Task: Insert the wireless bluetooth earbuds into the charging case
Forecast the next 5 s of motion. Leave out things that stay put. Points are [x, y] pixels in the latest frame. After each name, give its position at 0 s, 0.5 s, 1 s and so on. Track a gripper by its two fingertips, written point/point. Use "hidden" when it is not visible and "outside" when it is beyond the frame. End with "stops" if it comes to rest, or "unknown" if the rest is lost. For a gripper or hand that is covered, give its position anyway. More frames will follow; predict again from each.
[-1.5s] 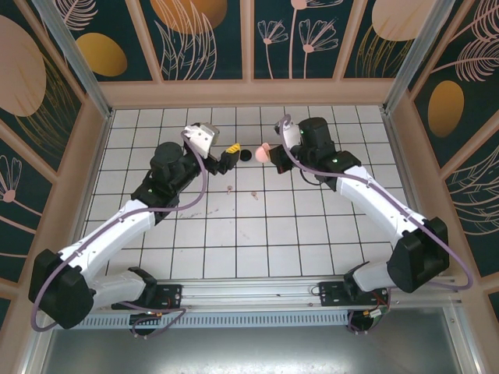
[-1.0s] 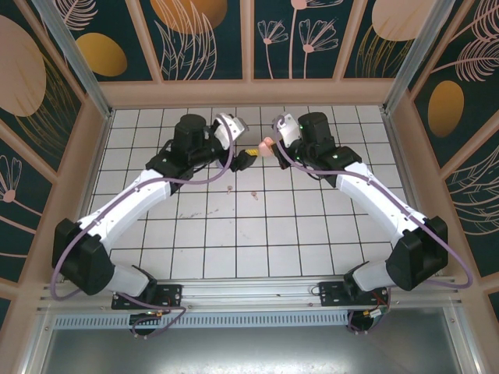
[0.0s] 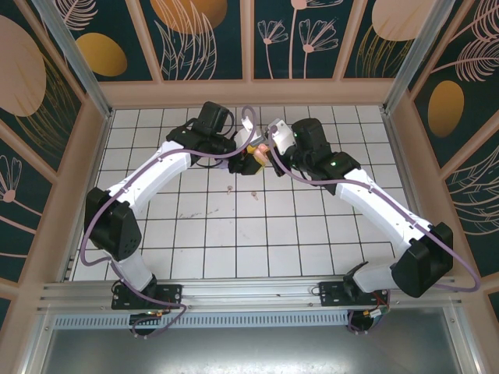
pink charging case: [261, 153] [253, 149] [245, 145] [237, 141] [208, 134] [179, 128] [175, 130] [171, 131] stops
robot's left gripper: [261, 156]/[264, 166] [261, 158]/[262, 163] [262, 156]/[263, 161] [240, 144]/[243, 148] [209, 136]/[214, 140] [184, 128]/[190, 130] [178, 130]/[183, 132] stops
robot's right gripper: [268, 151]/[269, 151] [267, 152]/[268, 151] [267, 151]/[271, 148] [272, 148]/[289, 138] [259, 169]/[274, 170] [228, 177]/[239, 179] [227, 180]/[236, 182] [226, 186]/[234, 188] stops

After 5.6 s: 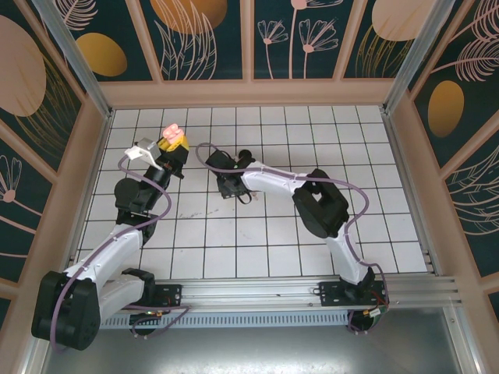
pink charging case: [173, 134] [174, 134] [174, 133] [174, 134] [175, 134] [175, 134] [177, 135] [183, 137] [193, 147] [217, 160] [228, 152]
robot's left gripper: [178, 134]/[183, 136] [178, 134]/[184, 136] [179, 134]/[184, 136] [180, 134]/[185, 137] [180, 134]/[185, 137] [180, 134]/[185, 137] [182, 135]/[187, 138] [187, 137]/[192, 139] [196, 150]/[201, 154] [221, 163]/[225, 168] [236, 154]/[240, 159]
robot's right gripper: [231, 189]/[235, 189] [230, 202]/[235, 200] [224, 198]/[233, 195] [227, 202]/[236, 199] [230, 205]/[237, 202] [230, 205]/[237, 203] [230, 205]/[235, 203] [238, 196]/[242, 195] [246, 152]/[250, 152] [252, 137]/[256, 135] [247, 147]/[251, 145]

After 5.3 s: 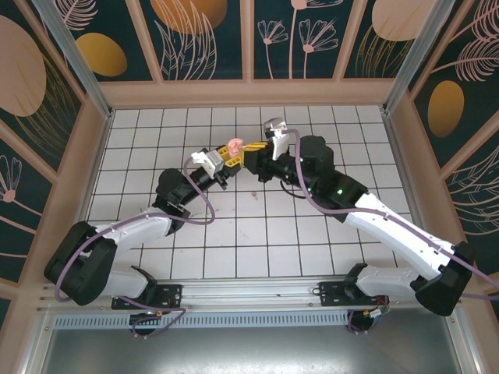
pink charging case: [235, 147] [236, 148] [238, 150] [240, 152] [240, 151] [240, 149] [240, 148] [238, 147] [232, 149] [224, 152] [219, 154]
pink earbud: [242, 148] [236, 150] [237, 149] [237, 149] [238, 149] [237, 150] hidden hidden hidden [221, 153] [216, 155]
robot's left gripper: [239, 148]/[243, 154] [240, 149]/[245, 154] [244, 153]/[248, 159] [245, 154]/[249, 159] [246, 153]/[249, 159] [246, 151]/[249, 157] [245, 150]/[249, 156] [244, 148]/[248, 153] [239, 150]/[243, 155] [225, 154]/[230, 158] [217, 157]/[222, 162]
robot's right gripper: [242, 151]/[246, 149] [237, 152]/[241, 150] [239, 150]/[243, 148] [240, 149]/[244, 147] [240, 149]/[243, 147] [239, 150]/[242, 148] [235, 150]/[244, 145] [234, 140]/[251, 133] [259, 124]/[277, 124] [267, 169]/[284, 170] [255, 190]/[267, 187]

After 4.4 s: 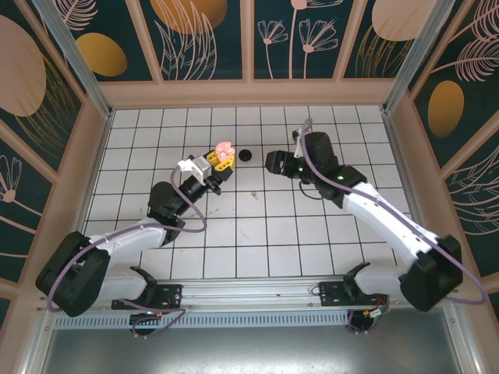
pink charging case: [225, 151] [220, 153] [215, 155] [210, 157] [210, 157] [210, 157] [211, 157] [213, 157] [224, 157] [231, 154] [232, 152]
pink earbud: [222, 153] [217, 155] [212, 156] [207, 158] [207, 158] [207, 158] [208, 158] [210, 158] [221, 157] [227, 154] [229, 153]
pink earbud: [254, 195] hidden hidden hidden hidden hidden hidden hidden hidden hidden [237, 150]
robot's left gripper: [229, 152]/[233, 156] [218, 157]/[223, 161] [214, 157]/[219, 162] [214, 157]/[219, 162] [214, 157]/[219, 162] [214, 157]/[219, 162] [214, 157]/[220, 162] [216, 157]/[222, 161] [228, 157]/[232, 163] [236, 154]/[240, 159] [238, 153]/[242, 159]
robot's right gripper: [269, 159]/[286, 161] [260, 188]/[273, 186] [254, 194]/[264, 191] [250, 195]/[258, 191] [251, 195]/[258, 192] [251, 194]/[258, 192] [251, 194]/[256, 192] [255, 165]/[259, 164] [249, 123]/[254, 123] [243, 140]/[248, 138] [239, 143]/[243, 141]

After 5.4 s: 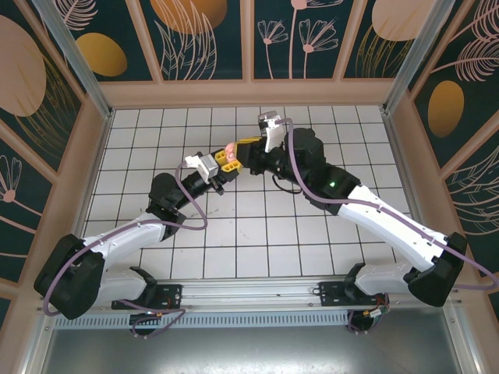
pink charging case: [232, 152] [232, 152] [232, 152] [233, 153] [235, 153] [240, 161] [248, 162] [252, 167] [253, 179] [258, 185] [258, 185]
pink earbud: [229, 153] [229, 153] [229, 153] [230, 153] [232, 154] [237, 162] hidden hidden hidden hidden hidden
pink earbud: [235, 152] [235, 153] [235, 153] hidden [237, 156] [242, 163] hidden hidden hidden hidden hidden
robot's left gripper: [238, 153]/[242, 159] [238, 153]/[242, 159] [238, 153]/[242, 159] [238, 153]/[242, 159] [238, 154]/[242, 160] [244, 163]/[247, 168] [251, 164]/[254, 169] [257, 173]/[260, 173] [253, 183]/[257, 183] [239, 179]/[260, 177] [206, 141]/[234, 143]
robot's right gripper: [236, 145]/[240, 143] [236, 146]/[240, 144] [235, 147]/[239, 145] [235, 151]/[246, 146] [251, 116]/[263, 114] [240, 142]/[241, 142] [254, 151]/[255, 151] [299, 159]/[307, 162] [303, 156]/[314, 161] [303, 148]/[319, 155] [330, 140]/[357, 153]

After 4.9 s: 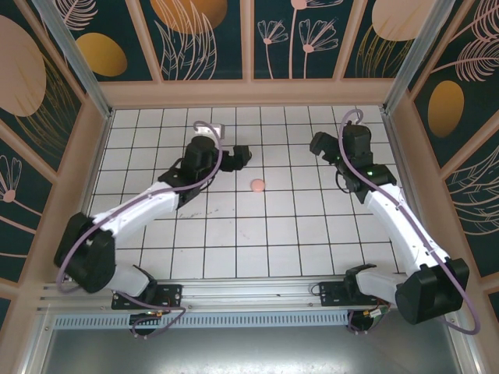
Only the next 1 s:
robot's left gripper: [218, 146]/[244, 148] [160, 153]/[192, 158] [139, 174]/[169, 173]
robot's right gripper: [319, 140]/[346, 152] [352, 153]/[379, 167] [345, 163]/[372, 173]

